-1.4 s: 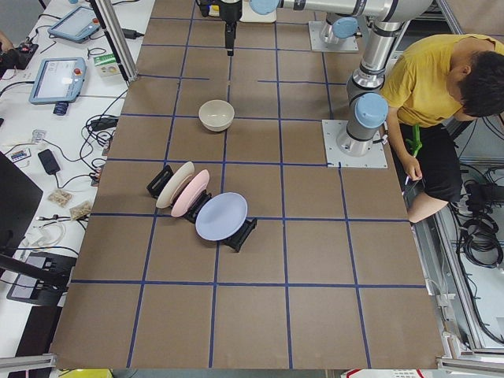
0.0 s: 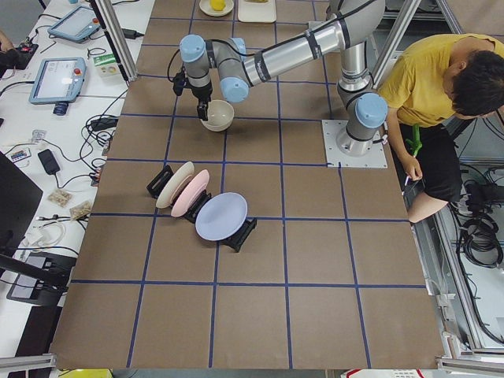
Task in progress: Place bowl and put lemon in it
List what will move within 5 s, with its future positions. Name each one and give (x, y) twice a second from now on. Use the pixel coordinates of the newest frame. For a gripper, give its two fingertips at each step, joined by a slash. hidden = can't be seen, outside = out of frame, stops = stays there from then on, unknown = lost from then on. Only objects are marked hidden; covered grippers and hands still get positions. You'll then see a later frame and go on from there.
cream bowl: (217, 115) (217, 115) (216, 115) (216, 115) (217, 104) (218, 89) (220, 74) (222, 70) (224, 71) stops
right gripper: (204, 120)/(206, 111) (209, 132)/(210, 122) (211, 135)/(212, 127) (212, 132)/(212, 127) (214, 120)/(214, 116) (218, 103)/(218, 100) (222, 87)/(222, 83) (221, 81)/(221, 77) (217, 81)/(218, 75) (214, 79)/(214, 71) (220, 72)/(221, 64)

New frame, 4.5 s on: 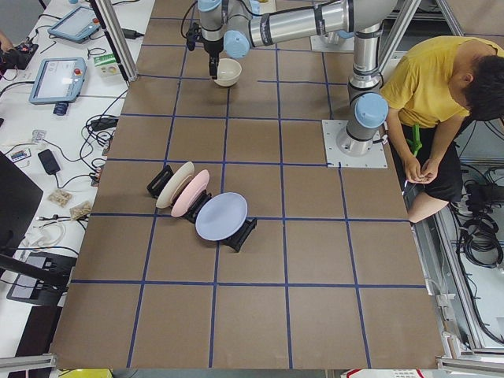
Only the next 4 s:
yellow lemon: hidden hidden (223, 56) (224, 61) (225, 68) (226, 73) stops
right gripper: (213, 79)/(214, 70) (221, 72)/(221, 64) (228, 65)/(228, 57) stops
left gripper: outside outside (224, 61)/(224, 54) (224, 67)/(224, 59) (225, 73)/(225, 65) (225, 77)/(225, 68) outside outside outside

